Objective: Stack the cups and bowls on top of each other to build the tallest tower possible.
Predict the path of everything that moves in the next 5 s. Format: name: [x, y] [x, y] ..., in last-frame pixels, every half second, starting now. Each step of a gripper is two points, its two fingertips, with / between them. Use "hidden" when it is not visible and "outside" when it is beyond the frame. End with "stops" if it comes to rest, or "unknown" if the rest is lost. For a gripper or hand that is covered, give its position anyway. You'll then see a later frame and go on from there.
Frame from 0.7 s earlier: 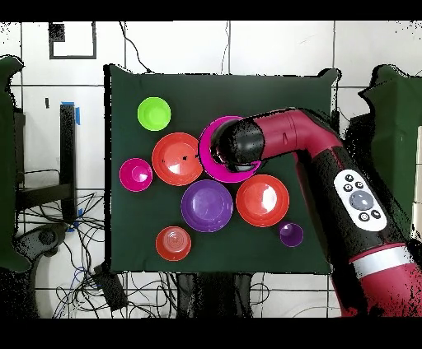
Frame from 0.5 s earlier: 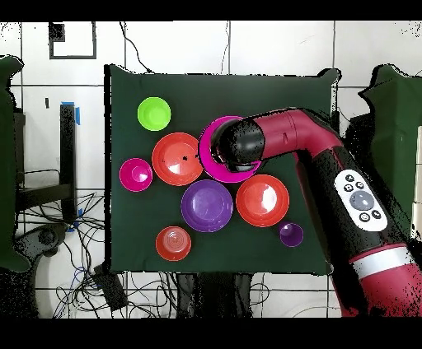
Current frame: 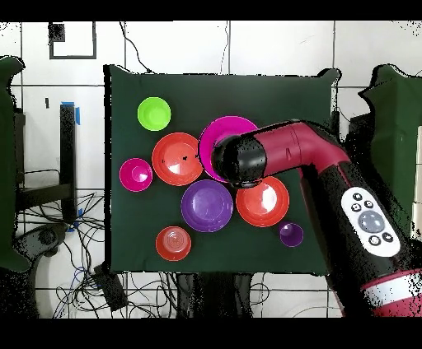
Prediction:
gripper: [230, 162]/[242, 155] [234, 182]/[246, 176] [235, 194]/[247, 187] [230, 193]/[242, 186] [246, 193]/[258, 187] [286, 212]/[299, 207] [275, 216]/[288, 209] [254, 211]/[267, 203] [258, 201]/[271, 194] [254, 183]/[268, 175] [245, 179]/[258, 171]

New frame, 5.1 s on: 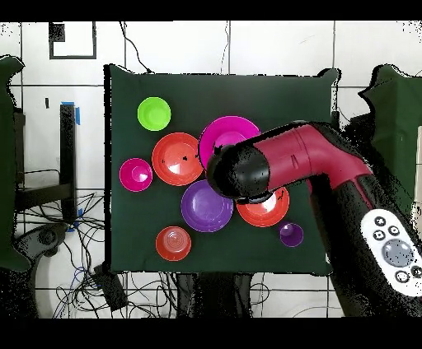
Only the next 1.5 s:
gripper: [239, 180]/[253, 172] [216, 173]/[228, 164] [210, 168]/[221, 158] [221, 159]/[233, 150]

